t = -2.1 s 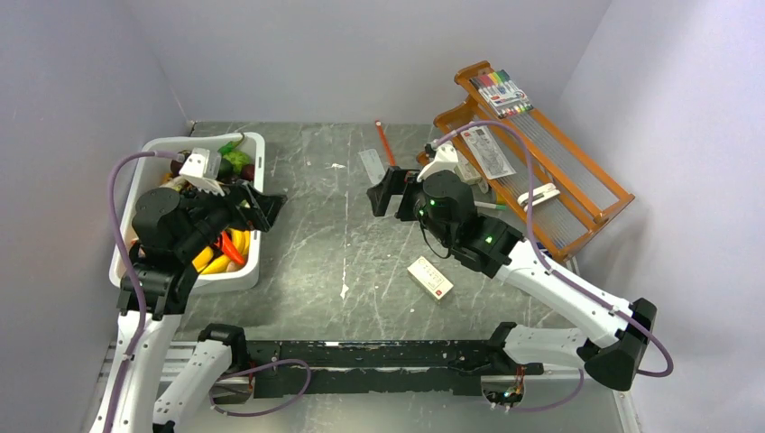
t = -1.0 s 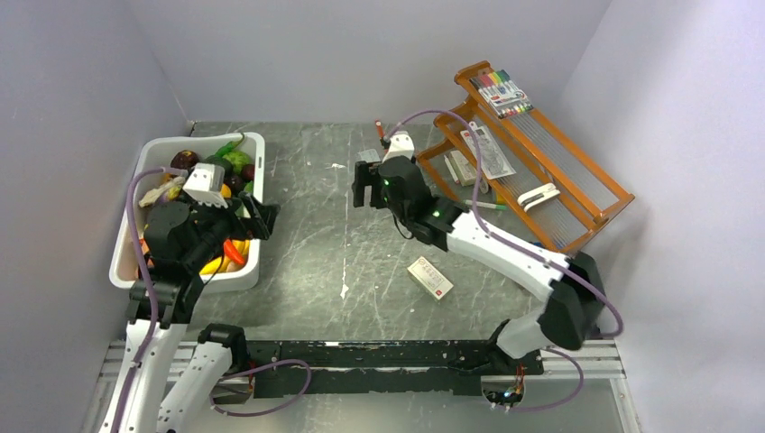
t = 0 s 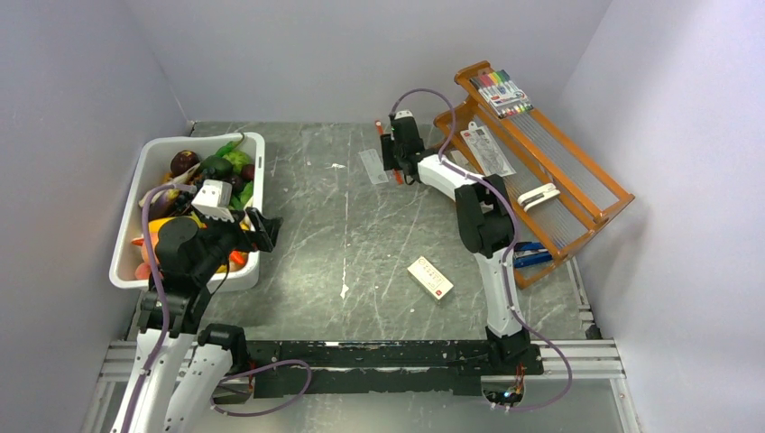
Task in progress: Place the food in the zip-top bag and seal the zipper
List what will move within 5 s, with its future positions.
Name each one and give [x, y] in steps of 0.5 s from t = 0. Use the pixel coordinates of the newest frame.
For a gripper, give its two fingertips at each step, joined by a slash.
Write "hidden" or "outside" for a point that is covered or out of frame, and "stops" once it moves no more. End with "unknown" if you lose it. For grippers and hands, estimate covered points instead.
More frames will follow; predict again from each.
clear zip-top bag with red zipper: [343, 164] [343, 164] [343, 164] [342, 166] [343, 178] [339, 192] [335, 194] [335, 195] [337, 196] [334, 197] [331, 202]
robot's left gripper: [245, 211]/[281, 216] [244, 211]/[280, 217] [244, 210]/[280, 217] [243, 210]/[280, 217] [244, 210]/[280, 217] [245, 209]/[281, 216] [245, 209]/[281, 216] [245, 209]/[281, 216] [250, 208]/[284, 213] [277, 183]/[300, 182] [302, 180]/[318, 176]
robot's right gripper: [388, 161]/[403, 159] [385, 162]/[396, 160] [387, 167]/[394, 165] [390, 167]/[391, 167] [391, 179]/[392, 178] [383, 201]/[383, 200] [373, 196]/[377, 195] [372, 196]/[373, 196] [376, 180]/[376, 180] [361, 180]/[362, 179] [339, 198]/[339, 197]

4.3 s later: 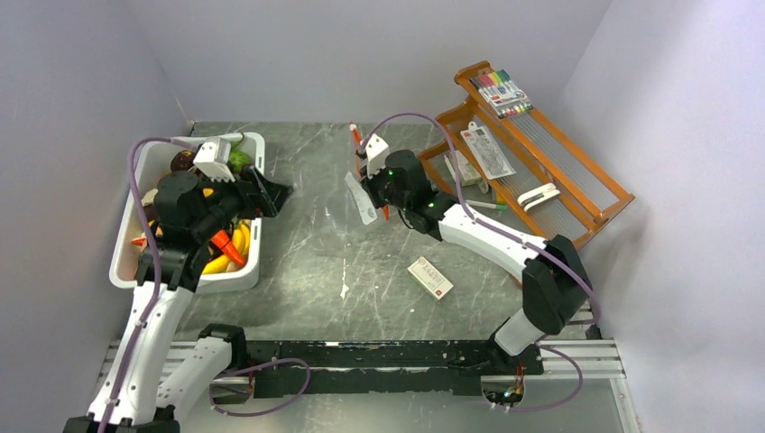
clear zip-top bag with red zipper: [335, 195] [332, 200] [330, 205] [327, 209] [326, 210] [329, 214] [331, 215] [334, 217] [337, 218] [339, 215] [339, 209]
robot's left gripper: [262, 186]/[291, 187] [297, 179]/[315, 175] [300, 185]/[315, 180] [294, 191]/[309, 187] [294, 195]/[309, 189] [303, 198]/[306, 197] [307, 200]/[308, 199] stops
robot's right gripper: [364, 184]/[364, 184] [345, 191]/[346, 190] [329, 210]/[329, 209] [327, 209]/[328, 208] [324, 210]/[324, 209] [319, 212]/[320, 211] [312, 214]/[323, 203] [315, 208]/[331, 194] [309, 216]/[325, 203] [325, 207]/[330, 203] [335, 200]/[336, 199]

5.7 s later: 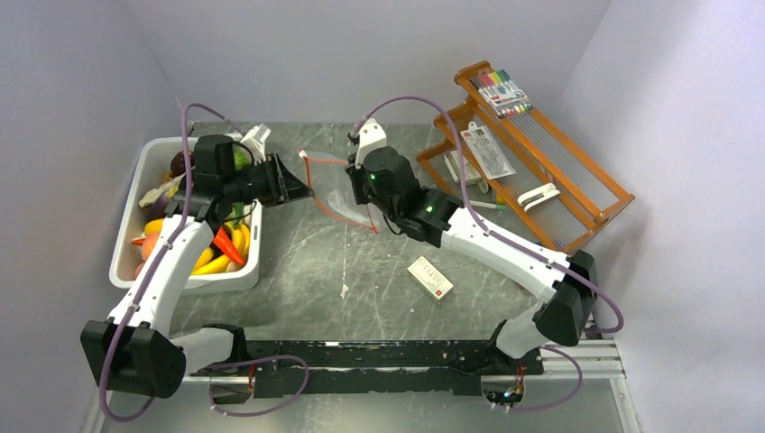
clear zip-top bag with red zipper: [345, 196] [345, 198] [336, 198] [341, 200] [352, 201] [365, 200] [375, 200] [371, 211] [364, 220] stops
robot's left gripper: [307, 193]/[313, 192] [305, 191]/[324, 189] [308, 196]/[329, 192] [308, 194]/[311, 193] [319, 203]/[326, 202] [325, 207]/[340, 206] [293, 191]/[323, 188] [239, 198]/[272, 186] [205, 196]/[233, 181] stops
robot's right gripper: [351, 175]/[352, 174] [342, 186]/[342, 185] [333, 184]/[334, 184] [354, 179]/[355, 179] [363, 181]/[364, 181] [372, 191]/[373, 191] [386, 178]/[387, 178] [371, 201]/[372, 201] [362, 204]/[363, 204] stops

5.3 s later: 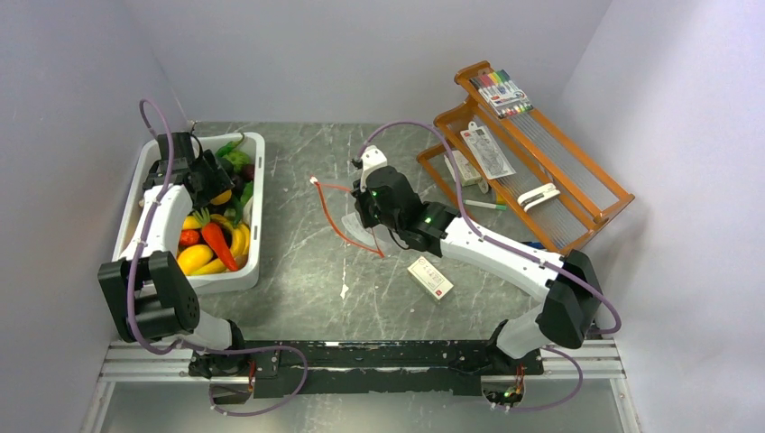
clear zip-top bag with red zipper: [361, 219] [361, 219] [359, 220] [354, 220] [344, 213] [336, 211] [329, 219] [326, 219] [331, 222] [331, 219] [359, 194]
small round orange fruit: [220, 194] [220, 193] [222, 188] [241, 183] [281, 189] [308, 197] [299, 202] [297, 207] [349, 228] [349, 218] [364, 201]
robot's left gripper: [208, 200]/[229, 187] [209, 201]/[230, 189] [209, 192]/[228, 181] [234, 181]/[250, 172] [282, 194]/[290, 190] [306, 202]/[313, 198] [294, 207]/[306, 201] [292, 212]/[306, 205] [295, 214]/[310, 206] [293, 209]/[310, 202] [264, 188]/[291, 181]
robot's right gripper: [357, 204]/[357, 204] [356, 205]/[357, 204] [355, 205]/[356, 205] [351, 207]/[351, 207] [340, 199]/[341, 199] [328, 197]/[329, 197] [317, 200]/[318, 200] [315, 200]/[316, 199] [319, 202]/[320, 202] [326, 201]/[326, 201] [364, 178]/[365, 178]

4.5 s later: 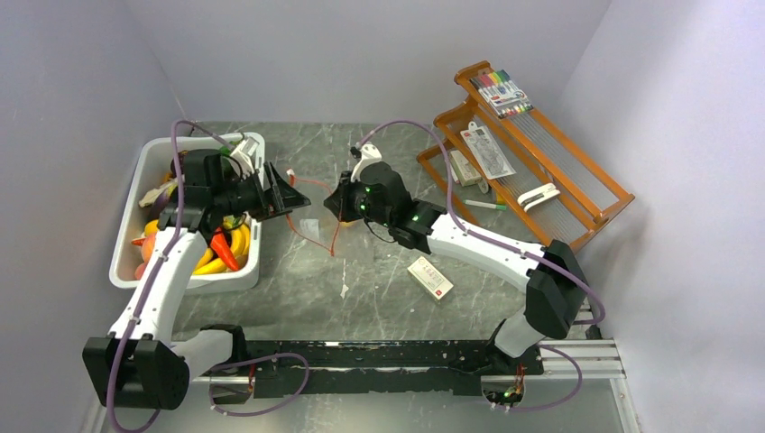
clear zip-top bag with red zipper: [331, 219] [360, 194] [365, 201] [362, 202] [362, 202] [362, 202] [361, 204] [353, 209] [340, 212] [331, 217] [326, 220]
small round orange fruit: [349, 218] [364, 201] [372, 214] [366, 212] [366, 212] [366, 212] [363, 215] [363, 218] [352, 225] [334, 227] [325, 228]
toy carrot with green top: [220, 245] [218, 243] [220, 245] [221, 245] [225, 246] [224, 247] [222, 234] [237, 199] [265, 190] [291, 184] [304, 179]
robot's left gripper: [293, 208]/[310, 201] [263, 188]/[290, 181] [229, 214]/[257, 198] [207, 232]/[227, 214] [212, 246]/[227, 232] [215, 248]/[225, 238] [214, 233]/[224, 224] [233, 203]/[244, 198] [271, 190]/[276, 188] [304, 190]/[307, 187] [309, 174]/[312, 171]
robot's right gripper: [326, 201]/[327, 201] [364, 178]/[365, 178] [370, 187]/[371, 186] [369, 187]/[370, 187] [369, 187]/[370, 187] [369, 187]/[369, 187] [365, 190]/[366, 190] [349, 196]/[350, 196] [335, 196]/[336, 196] [325, 195]/[325, 195] [324, 203]/[325, 203]

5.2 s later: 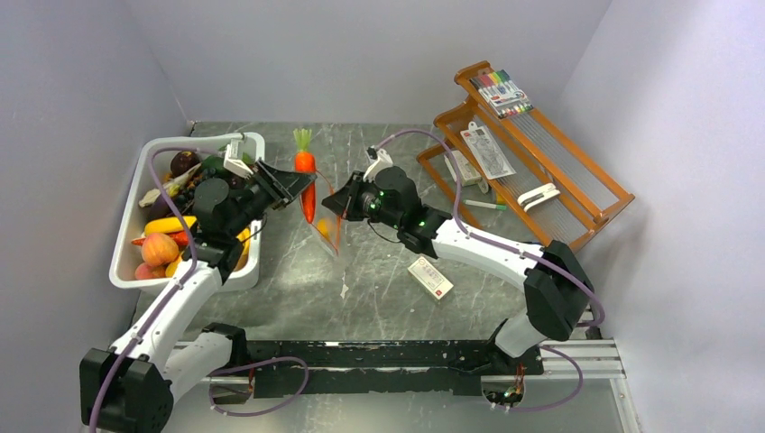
clear zip-top bag with red zipper: [326, 221] [326, 226] [329, 228] [338, 214] [355, 198] [364, 202] [359, 220] stops
small round orange fruit: [325, 228] [338, 239] [334, 243] [342, 229] [348, 220] hidden hidden hidden hidden hidden hidden
toy carrot with green top: [305, 176] [306, 184] [310, 194] [331, 210] [359, 213] [374, 215] [369, 230] stops
robot's left gripper: [310, 177]/[315, 175] [309, 186]/[315, 185] [300, 187]/[314, 189] [296, 189]/[315, 192] [269, 192]/[301, 189] [240, 219]/[271, 203] [218, 235]/[238, 216] [208, 228]/[221, 212] [217, 225]/[227, 213] [218, 223]/[222, 218] [210, 215]/[212, 212]
robot's right gripper: [324, 201]/[324, 201] [320, 203]/[321, 203] [319, 201]/[319, 201] [323, 197]/[324, 197] [362, 175]/[362, 174] [359, 196]/[360, 196] [354, 202]/[355, 202] stops

